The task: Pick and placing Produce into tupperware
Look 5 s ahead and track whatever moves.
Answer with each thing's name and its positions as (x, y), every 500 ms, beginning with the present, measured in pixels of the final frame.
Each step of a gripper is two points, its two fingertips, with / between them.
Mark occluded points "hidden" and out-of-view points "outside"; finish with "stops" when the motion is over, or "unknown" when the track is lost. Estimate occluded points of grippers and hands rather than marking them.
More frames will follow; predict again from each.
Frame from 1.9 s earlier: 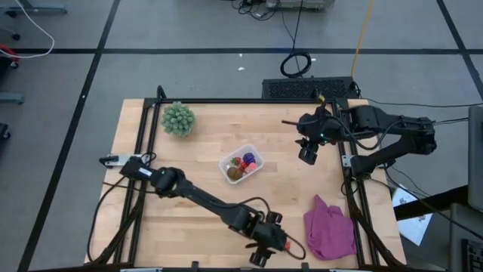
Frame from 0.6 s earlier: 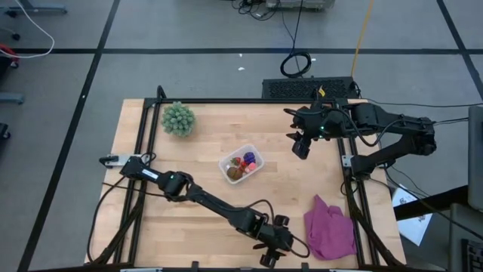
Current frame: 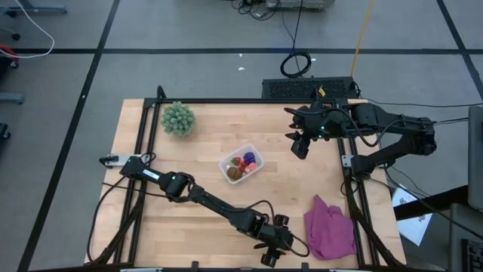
robot's left gripper: (289, 241)/(285, 254) (289, 241)/(285, 253) (288, 243)/(286, 251) (283, 238)/(281, 246) (252, 216)/(251, 224) (245, 207)/(243, 216) (239, 191)/(238, 200) (225, 160)/(225, 169) (232, 147)/(232, 156) (238, 157)/(237, 164) (240, 160)/(239, 167)

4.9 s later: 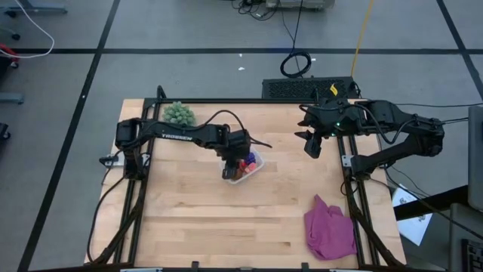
robot's left gripper: (239, 160)/(239, 167) (240, 159)/(240, 166) (239, 156)/(240, 163) (240, 156)/(240, 163) (240, 155)/(241, 165) (238, 138)/(239, 151) (177, 129)/(177, 145) (179, 153)/(180, 168) (166, 145)/(166, 158) (181, 159)/(181, 172) (181, 144)/(184, 157)
robot's right gripper: (295, 133)/(298, 125) (295, 133)/(298, 125) (295, 133)/(298, 125) (295, 133)/(298, 125) (295, 133)/(298, 125) (295, 133)/(297, 125) (312, 125)/(315, 117) (328, 146)/(328, 138) (357, 141)/(355, 133) (324, 149)/(322, 141) (317, 137)/(317, 130)

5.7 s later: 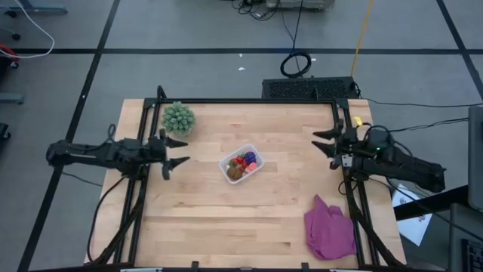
robot's right gripper: (313, 140)/(314, 133) (303, 145)/(304, 138) (305, 137)/(306, 131) (309, 139)/(310, 132) (311, 138)/(312, 131) (310, 139)/(310, 132) (306, 143)/(306, 138) (308, 178)/(305, 170) stops

